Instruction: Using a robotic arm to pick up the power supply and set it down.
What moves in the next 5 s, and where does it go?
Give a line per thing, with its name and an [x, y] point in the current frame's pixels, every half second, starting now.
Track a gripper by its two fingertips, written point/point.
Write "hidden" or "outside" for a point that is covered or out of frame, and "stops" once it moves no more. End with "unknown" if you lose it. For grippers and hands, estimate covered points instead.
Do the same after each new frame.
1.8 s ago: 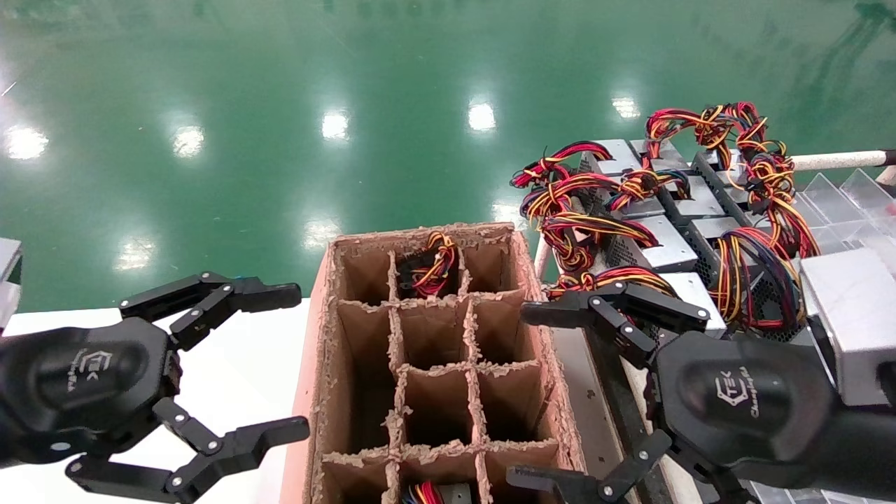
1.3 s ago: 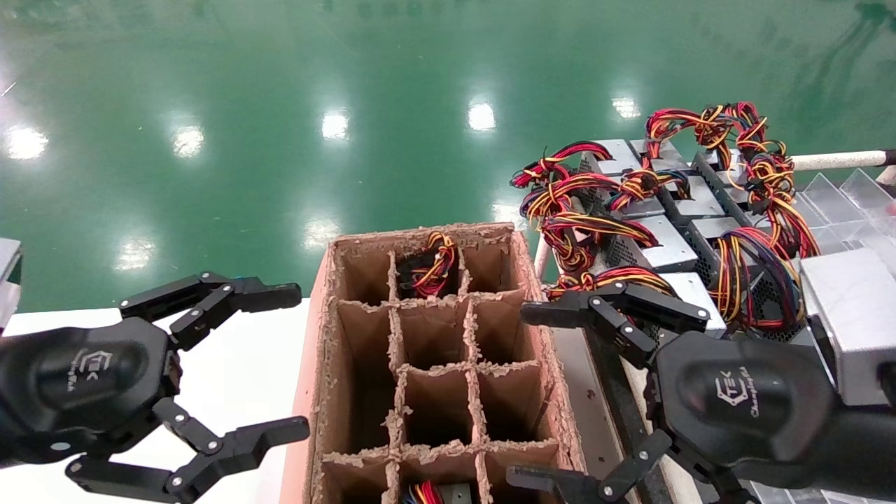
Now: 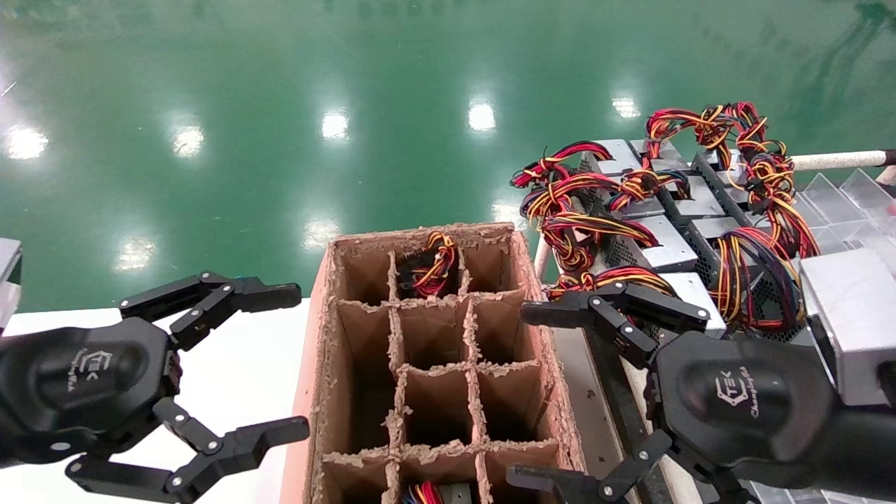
gray power supply with colored cables: [428, 276] [428, 276] [428, 276] [428, 276] [428, 276] [427, 276] [425, 273] [433, 238] [445, 188] [458, 137] [553, 206]
robot's left gripper: [305, 423]/[298, 292] [305, 422]/[298, 293] [314, 409]/[307, 300] [325, 378]/[321, 320] [328, 355]/[327, 339] stops
robot's right gripper: [544, 480]/[546, 351] [534, 458]/[541, 342] [480, 340]/[494, 264] [444, 299]/[445, 235] [451, 297]/[450, 238] [449, 297]/[446, 247] [443, 283]/[441, 253] [440, 264]/[439, 251] [441, 221]/[441, 208] [496, 75]/[500, 55] [647, 46]/[658, 17]

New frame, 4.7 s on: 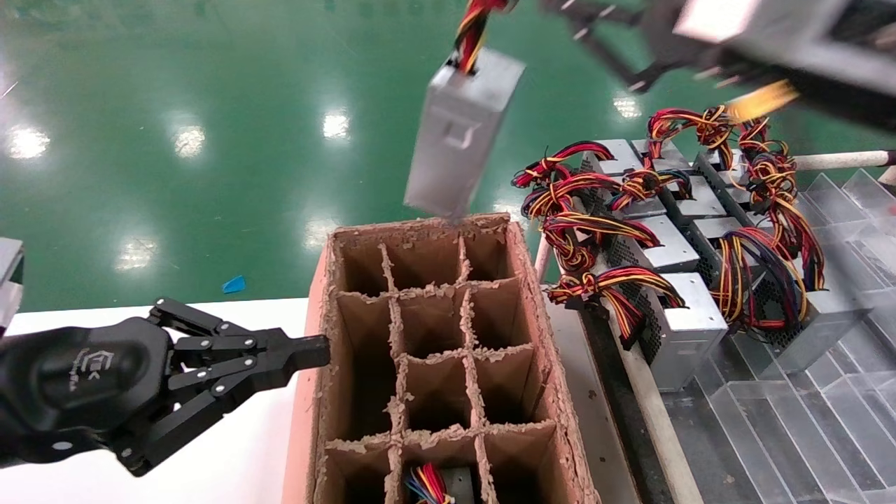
gray power supply with colored cables: [462, 120] [598, 248] [722, 326] [747, 354] [729, 358] [720, 370] [715, 381] [722, 382] stops
robot's right gripper: [538, 25]/[545, 0] [708, 107]/[718, 80] [858, 240]/[864, 219] [857, 287]/[862, 269] [798, 288]/[804, 272] [785, 314]/[791, 300] [778, 345]/[783, 330] [810, 350]/[822, 320] [798, 345]/[825, 285] [736, 373]/[764, 295] [669, 396]/[689, 309]

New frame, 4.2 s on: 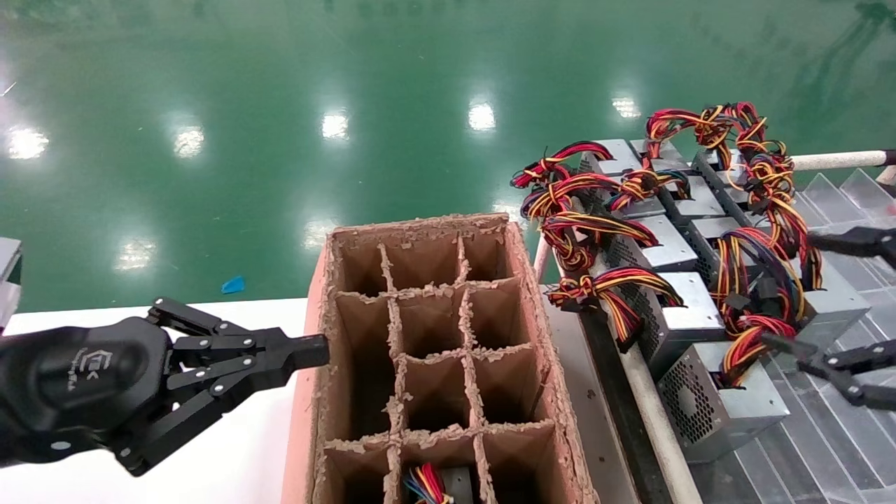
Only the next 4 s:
robot's left gripper: [328, 350]/[328, 344] [328, 350]/[328, 344] [328, 352]/[327, 342] [327, 369]/[324, 327] [318, 399]/[311, 306] [307, 419]/[300, 294] stops
robot's right gripper: [777, 355]/[806, 286] [709, 382]/[734, 301] [643, 407]/[659, 315] [577, 448]/[585, 336] [537, 490]/[537, 356] [541, 486]/[542, 354] stops

